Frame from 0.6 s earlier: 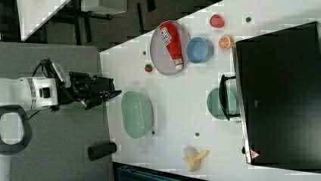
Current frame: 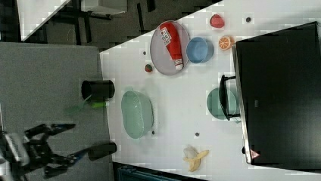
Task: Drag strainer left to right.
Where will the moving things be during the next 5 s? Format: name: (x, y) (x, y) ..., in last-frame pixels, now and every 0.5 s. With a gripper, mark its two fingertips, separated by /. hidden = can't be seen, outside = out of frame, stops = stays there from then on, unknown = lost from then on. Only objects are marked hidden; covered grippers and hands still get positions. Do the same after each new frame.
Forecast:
green oval strainer: (137, 114) (137, 114) (137, 114) (137, 114) (137, 114) (138, 113) (139, 113) (145, 111) (153, 109) (163, 109) (173, 108)
black robot gripper: (75, 125)/(88, 150) (90, 120)/(100, 142) (105, 115)/(111, 134) (120, 110)/(122, 127) (130, 107)/(132, 125) (139, 104)/(141, 123) (143, 103)/(145, 123) (149, 100)/(151, 121) (158, 97)/(159, 118) (168, 95)/(170, 118) (179, 94)/(181, 117)

